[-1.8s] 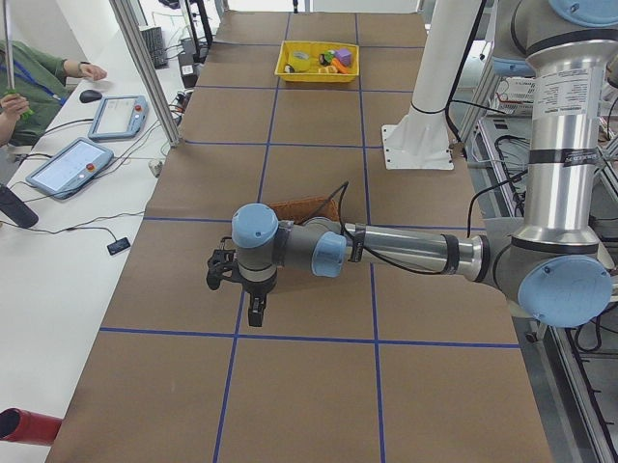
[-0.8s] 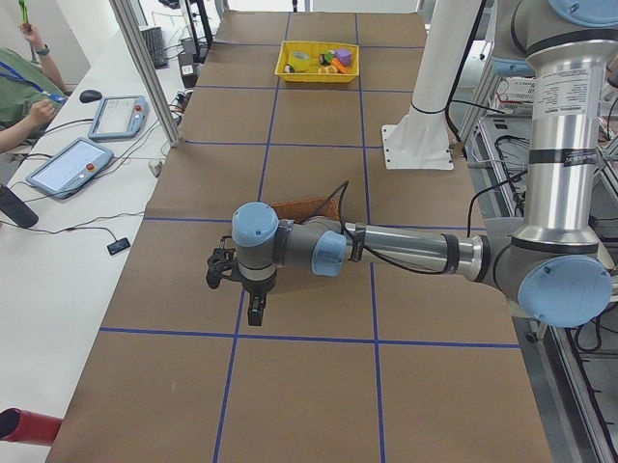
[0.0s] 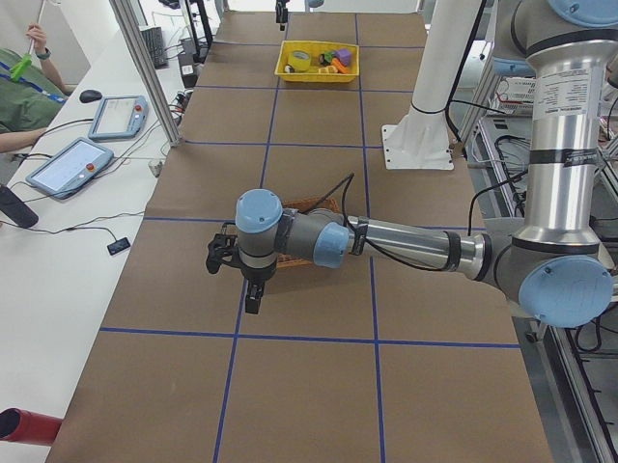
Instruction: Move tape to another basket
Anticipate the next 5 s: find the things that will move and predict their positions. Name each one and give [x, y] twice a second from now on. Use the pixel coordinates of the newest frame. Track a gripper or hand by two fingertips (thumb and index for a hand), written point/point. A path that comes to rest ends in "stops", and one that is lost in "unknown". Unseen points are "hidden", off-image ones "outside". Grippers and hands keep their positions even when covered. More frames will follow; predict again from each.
yellow tape roll: [299, 61] [299, 61] [299, 61] [300, 60] [301, 59] [303, 55] [305, 52] [302, 56] [299, 60] [302, 65] [319, 71]
left gripper: [251, 313]/[253, 305] [251, 313]/[253, 305] [252, 314]/[254, 306] [252, 314]/[254, 306] [252, 315]/[254, 307] [253, 315]/[255, 307] [253, 313]/[254, 306] [247, 289]/[250, 282] [242, 265]/[245, 258] [244, 230]/[247, 224] [265, 172]/[269, 167]
right gripper: [282, 30]/[282, 26] [290, 39]/[287, 35] [298, 49]/[291, 44] [304, 54]/[296, 50] [306, 53]/[299, 49] [304, 51]/[300, 47] [302, 48]/[300, 45] [300, 50]/[299, 47] [298, 53]/[298, 49] [302, 56]/[303, 52] [321, 63]/[322, 57]
hand on the left: [43, 129]/[47, 132] [40, 115]/[45, 120] [38, 101]/[44, 109] [35, 95]/[41, 103] [31, 96]/[38, 105] [27, 94]/[35, 103] [24, 93]/[31, 101] [20, 92]/[26, 100] [16, 91]/[21, 99] [13, 91]/[17, 99] [12, 90]/[16, 99]
hand on the right: [30, 34]/[28, 29] [33, 34]/[35, 30] [35, 35]/[42, 31] [33, 36]/[43, 31] [28, 37]/[35, 31] [26, 37]/[28, 32] [23, 38]/[22, 33] [27, 39]/[25, 34] stops

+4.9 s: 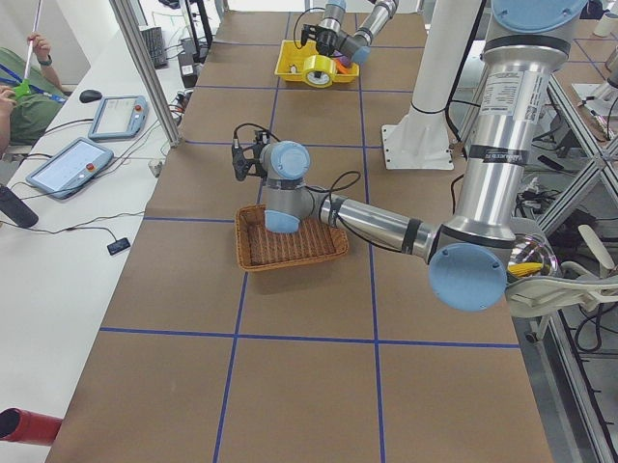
yellow tape roll: [319, 71] [324, 69] [329, 68] [333, 67] [334, 67] stops
left gripper: [263, 179]/[266, 174] [281, 130]/[286, 132] [300, 81]/[306, 91] [311, 55]/[318, 68] [314, 55]/[321, 68] [318, 55]/[323, 68] [319, 57]/[324, 67] [320, 59]/[324, 67] stops
right gripper: [321, 64]/[322, 57] [326, 62]/[327, 55] [331, 60]/[331, 53] [334, 59]/[334, 52] stops
hand on the left: [13, 91]/[16, 99] [10, 88]/[14, 97] [7, 86]/[11, 95] [7, 81]/[11, 89] [9, 72]/[13, 81] [11, 63]/[15, 72] stops
hand on the right: [32, 41]/[28, 37] [36, 42]/[33, 37] [41, 44]/[38, 38] [46, 44]/[43, 38] [52, 44]/[49, 38] [58, 43]/[56, 38] [60, 44]/[59, 38] [62, 45]/[63, 39] [62, 45]/[63, 39] [59, 45]/[59, 38] [56, 44]/[56, 38]

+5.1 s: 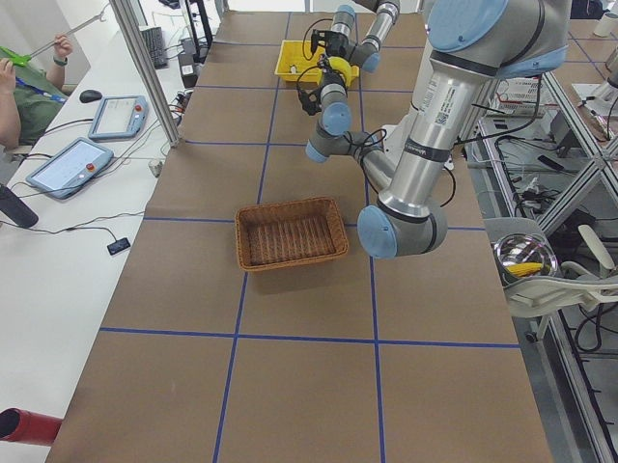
yellow tape roll: [336, 71] [336, 72] [325, 82] [290, 113] [257, 144] [259, 180] [264, 207] [274, 219] [284, 231] stops
left gripper: [323, 60]/[325, 66] [323, 60]/[325, 66] [315, 71]/[317, 75] [286, 106]/[288, 105] [259, 140]/[261, 136] [261, 177]/[263, 172] [265, 205]/[267, 198] [275, 218]/[277, 211] [284, 231]/[287, 223] [277, 270]/[280, 261] [267, 313]/[270, 303]
right gripper: [335, 63]/[335, 53] [333, 60]/[334, 51] [324, 56]/[324, 48] [296, 49]/[294, 43] [271, 42]/[267, 38] [273, 38]/[271, 34] [277, 36]/[276, 32] [283, 36]/[282, 32] [288, 37]/[288, 32] [293, 30]/[293, 26] [298, 23]/[298, 19]
hand on the left: [9, 60]/[14, 68] [9, 60]/[14, 68] [11, 62]/[18, 70] [17, 68]/[34, 77] [22, 74]/[48, 84] [28, 74]/[43, 84] [31, 73]/[41, 84] [30, 73]/[41, 84] [30, 73]/[41, 84] [26, 71]/[35, 81] [21, 69]/[29, 78]
hand on the right: [56, 44]/[55, 38] [58, 45]/[57, 38] [55, 44]/[54, 37] [41, 39]/[39, 34] [29, 35]/[26, 30] [33, 34]/[31, 29] [36, 33]/[34, 29] [36, 33]/[34, 29] [37, 33]/[35, 29] [42, 35]/[40, 31] [47, 38]/[46, 33]

